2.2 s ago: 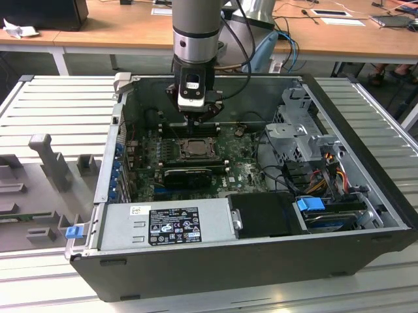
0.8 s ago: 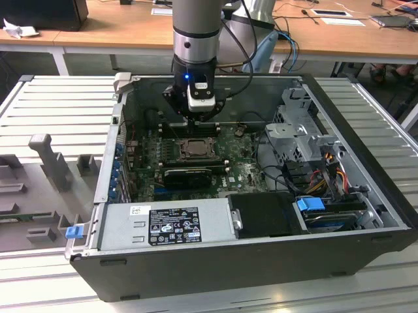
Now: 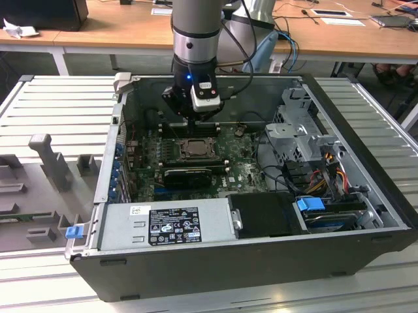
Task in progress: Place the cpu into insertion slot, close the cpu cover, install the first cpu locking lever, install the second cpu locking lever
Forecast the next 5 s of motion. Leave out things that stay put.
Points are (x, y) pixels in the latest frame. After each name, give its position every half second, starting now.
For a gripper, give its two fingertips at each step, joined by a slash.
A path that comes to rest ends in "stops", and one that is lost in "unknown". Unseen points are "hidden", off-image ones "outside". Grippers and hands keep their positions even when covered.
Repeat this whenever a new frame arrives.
gripper: (192, 132)/(192, 132) (192, 132)/(192, 132) (192, 132)/(191, 132) (191, 132)/(191, 132) (191, 132)/(190, 132) (190, 132)/(190, 132) (187, 132)/(187, 132) (183, 132)/(182, 132) (181, 133)/(180, 133) (178, 133)/(178, 133) (175, 133)/(174, 133)

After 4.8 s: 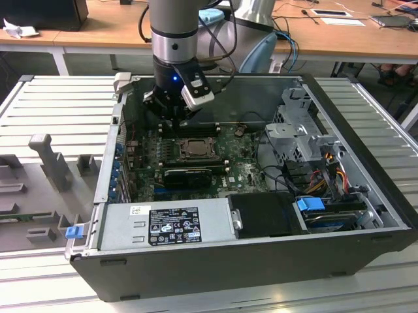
gripper: (176, 133)/(176, 133) (171, 133)/(171, 133) (167, 132)/(167, 132) (165, 131)/(165, 131) (162, 131)/(162, 131) (161, 129)/(161, 129) (161, 127)/(161, 127) (161, 125)/(161, 125) (162, 125)/(162, 125) (166, 125)/(165, 125) (169, 125)/(169, 125)

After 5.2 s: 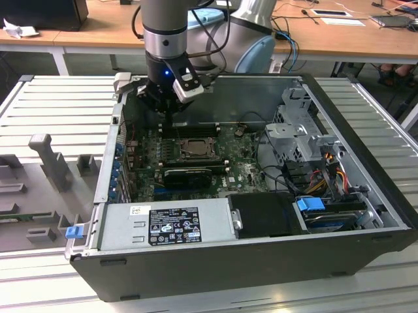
metal cpu locking lever: (176, 128) (178, 128) (179, 127) (181, 127) (185, 129) (192, 132) stops
gripper: (170, 125)/(170, 125) (172, 125)/(172, 125) (174, 125)/(174, 125) (177, 125)/(176, 125) (179, 125)/(179, 125) (184, 126)/(183, 126) (187, 125)/(187, 125) (189, 126)/(188, 126) (192, 129)/(191, 129) (193, 130)/(193, 130) (195, 130)/(195, 130)

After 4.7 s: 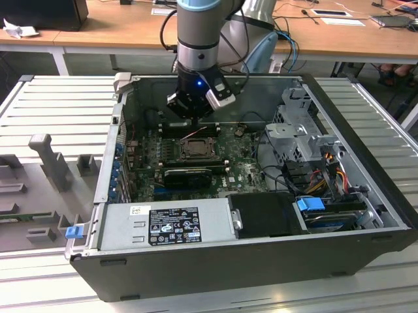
gripper: (194, 130)/(194, 130) (196, 130)/(196, 130) (199, 132)/(198, 132) (200, 133)/(200, 133) (200, 133)/(200, 134) (202, 134)/(202, 134) (202, 135)/(202, 135) stops

